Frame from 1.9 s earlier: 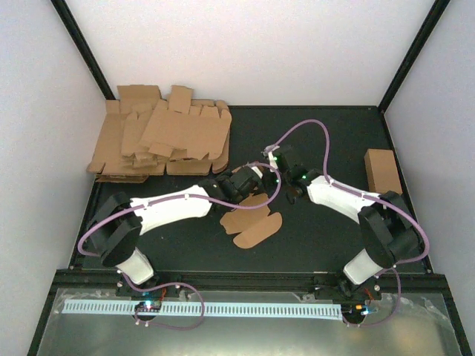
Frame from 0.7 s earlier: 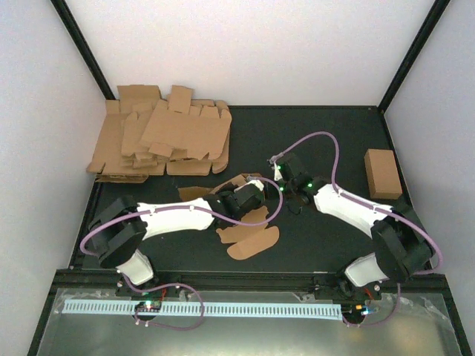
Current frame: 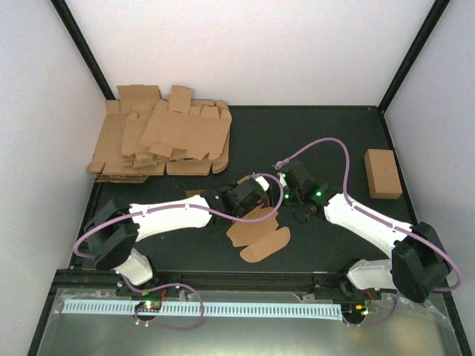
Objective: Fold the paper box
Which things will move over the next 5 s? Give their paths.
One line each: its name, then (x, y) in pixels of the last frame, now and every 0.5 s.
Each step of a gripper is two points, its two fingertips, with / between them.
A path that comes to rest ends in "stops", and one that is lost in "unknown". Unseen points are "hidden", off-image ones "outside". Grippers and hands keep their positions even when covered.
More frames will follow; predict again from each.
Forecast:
brown cardboard box blank: (249, 218) (257, 226) (259, 229) (264, 232) (266, 235) (268, 237) stops
robot's left gripper: (243, 190)/(245, 191) (246, 194)/(248, 195) (252, 203)/(254, 205) (251, 205)/(253, 207) (256, 209)/(258, 211) (258, 211)/(259, 214) (258, 212)/(260, 215) stops
robot's right gripper: (268, 193)/(268, 193) (265, 199)/(266, 199) (268, 207)/(269, 207) (263, 213)/(265, 212) (269, 213)/(278, 212) (277, 201)/(290, 200) (282, 200)/(291, 201) (275, 207)/(278, 207) (271, 211)/(275, 211) (271, 222)/(279, 220) (264, 222)/(273, 217)

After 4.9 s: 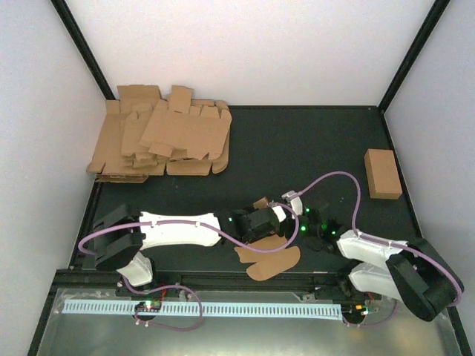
brown cardboard box blank: (266, 240) (265, 239) (267, 238) (259, 233) (255, 221) (252, 206) (250, 195) (246, 195) (247, 194) (248, 203) (249, 214)
robot's left gripper: (259, 215)/(260, 218) (258, 214)/(260, 217) (260, 213)/(263, 218) (260, 204)/(269, 220) (219, 166)/(242, 186) (176, 169)/(201, 173) (205, 174)/(216, 186) (225, 176)/(232, 184) (231, 179)/(232, 179) (229, 195)/(230, 195) (224, 209)/(232, 215)
robot's right gripper: (265, 222)/(274, 217) (264, 219)/(270, 216) (266, 214)/(268, 213) (266, 209)/(267, 209) (267, 200)/(268, 200) (272, 191)/(273, 191) (271, 190)/(271, 190) (266, 195)/(267, 195) (265, 196)/(266, 197) (264, 206)/(265, 206) (263, 204)/(264, 204)

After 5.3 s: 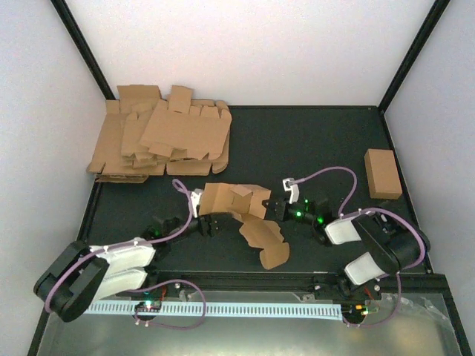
robot's left gripper: (220, 207)/(232, 216) (213, 196)/(219, 202) (216, 204)/(216, 204) (219, 208)/(220, 208) (218, 207)/(218, 207) (218, 206)/(218, 206) (217, 205)/(217, 206) (212, 202)/(212, 202) (211, 207)/(211, 207) stops
robot's right gripper: (263, 203)/(263, 202) (264, 202)/(265, 202) (262, 203)/(265, 202) (254, 206)/(259, 205) (254, 205)/(255, 204) (256, 199)/(258, 198) (253, 195)/(258, 193) (258, 184)/(262, 182) (257, 187)/(262, 183) (254, 187)/(258, 182) (254, 183)/(257, 179)

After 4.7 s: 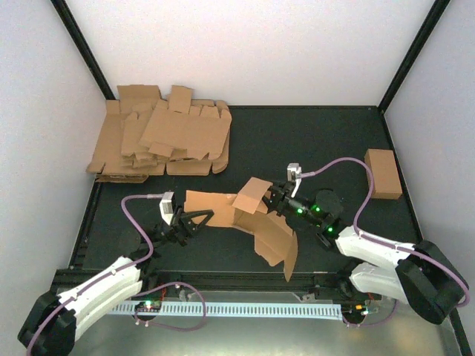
brown cardboard box blank: (249, 220) (249, 219) (252, 220) (251, 221) (252, 221) (255, 218) (258, 215) (264, 227) (266, 231) (266, 231) (263, 228)
robot's left gripper: (213, 211)/(213, 211) (213, 210)/(213, 210) (214, 211)/(214, 211) (214, 211)/(213, 211) (215, 211)/(214, 211) (216, 202)/(216, 214) (224, 199)/(232, 212) (229, 205)/(240, 214) (234, 205)/(247, 211) (236, 198)/(250, 201) (249, 172)/(262, 174)
robot's right gripper: (254, 186)/(258, 182) (255, 182)/(256, 180) (259, 182)/(260, 181) (259, 188)/(265, 181) (258, 192)/(258, 191) (265, 190)/(266, 190) (270, 191)/(272, 191) (274, 197)/(279, 198) (266, 204)/(283, 205) (266, 210)/(290, 209) (269, 212)/(292, 213)

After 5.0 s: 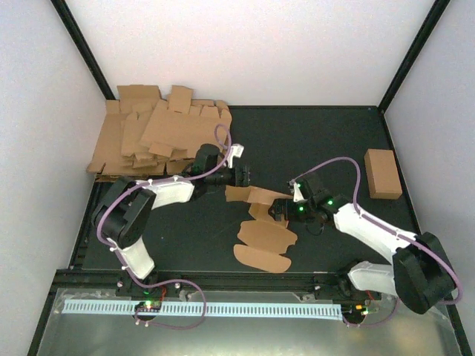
brown cardboard box blank: (263, 228) (263, 228) (263, 228) (263, 228) (262, 228) (256, 221) (250, 201) (244, 179) (255, 141) (279, 144) (282, 147)
robot's left gripper: (249, 173)/(262, 175) (235, 164)/(252, 170) (221, 207)/(236, 212) (216, 211)/(233, 215) (215, 210)/(232, 215) (214, 210)/(231, 215) (209, 205)/(227, 210) (186, 173)/(209, 184) (202, 184)/(218, 189) (222, 159)/(237, 169) (230, 154)/(250, 177)
robot's right gripper: (269, 212)/(292, 213) (275, 211)/(299, 209) (249, 199)/(270, 184) (256, 210)/(273, 189) (257, 213)/(271, 192) (259, 209)/(268, 196) (259, 187)/(271, 177) (265, 177)/(276, 176) (280, 152)/(286, 156) (287, 142)/(290, 147) (287, 144)/(290, 151)

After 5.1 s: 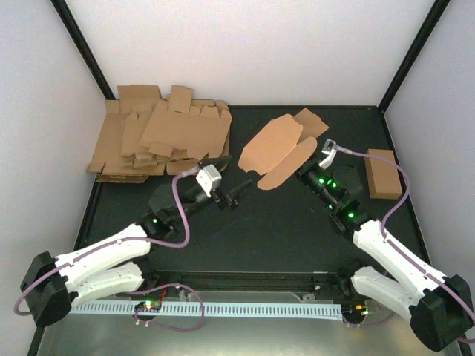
brown cardboard box blank: (282, 148) (282, 150) (280, 151) (278, 150) (264, 160) (251, 170) (245, 189) (252, 213) stops
robot's left gripper: (231, 156)/(251, 182) (233, 166)/(251, 193) (239, 154)/(252, 171) (240, 153)/(249, 163) (241, 154)/(242, 154) (220, 164)/(221, 165) (224, 192)/(225, 193) (231, 209)/(232, 210) stops
robot's right gripper: (287, 144)/(290, 151) (286, 147)/(289, 154) (284, 148)/(287, 155) (285, 150)/(288, 157) (283, 155)/(287, 164) (280, 180)/(292, 186) (278, 195)/(296, 195) (279, 207)/(284, 206) (276, 218)/(276, 218) (265, 223)/(265, 223) (261, 223)/(261, 223)

